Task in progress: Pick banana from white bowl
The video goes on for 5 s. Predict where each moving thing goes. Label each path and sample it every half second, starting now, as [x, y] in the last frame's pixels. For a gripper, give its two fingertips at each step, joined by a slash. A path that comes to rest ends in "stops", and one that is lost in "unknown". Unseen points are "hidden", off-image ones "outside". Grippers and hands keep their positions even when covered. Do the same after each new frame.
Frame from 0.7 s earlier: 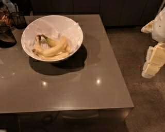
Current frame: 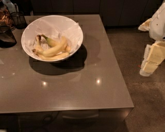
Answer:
robot gripper: [144, 75]/[139, 29] [128, 67]/[119, 25] [111, 59]/[99, 22] [106, 57]/[94, 20] [97, 52]/[83, 18] [88, 49]/[72, 17] [85, 49]/[67, 17] [82, 49]/[64, 18] [79, 47]/[61, 21] [77, 47]/[59, 23] [75, 48]/[57, 26]

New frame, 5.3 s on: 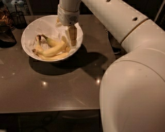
yellow banana: [53, 49] [53, 49] [53, 49] [53, 49] [53, 49] [53, 49] [53, 47] [58, 45] [61, 43] [60, 40] [58, 35]
robot gripper: [73, 48]/[56, 27] [71, 51]/[56, 30] [69, 52]/[55, 33] [67, 52]/[55, 36] [64, 53]/[55, 39] [64, 53]/[55, 41] [63, 51]/[57, 43] [66, 51]/[60, 43] [67, 49]/[62, 41] [66, 46]/[62, 38] [64, 43]/[60, 34]

